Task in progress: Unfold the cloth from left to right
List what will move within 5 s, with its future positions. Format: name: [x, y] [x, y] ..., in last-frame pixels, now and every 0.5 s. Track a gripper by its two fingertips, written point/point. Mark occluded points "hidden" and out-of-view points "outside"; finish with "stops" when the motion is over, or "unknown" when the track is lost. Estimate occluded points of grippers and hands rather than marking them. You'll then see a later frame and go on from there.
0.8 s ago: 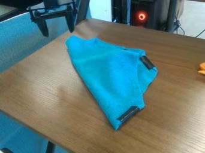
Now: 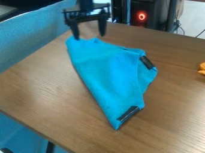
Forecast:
blue cloth with black tape: [112, 75] [112, 75] [112, 75] [113, 74] [114, 73] [114, 72] [113, 74] [111, 75] [108, 75] [99, 74] [90, 78]
green lime: hidden hidden hidden hidden hidden hidden hidden hidden [116, 62] [114, 62] [108, 64]
black robot gripper: [78, 40]/[103, 36] [93, 42]/[117, 40] [109, 45]/[132, 44] [113, 48]/[130, 47] [117, 50]/[128, 50] [117, 53]/[123, 52] [102, 53]/[108, 52] [86, 54]/[92, 52] [65, 53]/[71, 51] [36, 52]/[43, 49] [22, 64]/[30, 62]

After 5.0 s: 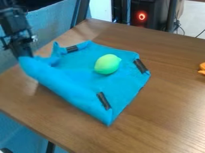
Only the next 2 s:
blue cloth with black tape: [90, 78] [87, 79] [86, 80] [84, 80] [83, 80]
black robot gripper: [22, 64]/[30, 62] [15, 78]/[24, 75] [10, 80]/[18, 77] [5, 82]/[13, 79] [0, 84]/[8, 81]

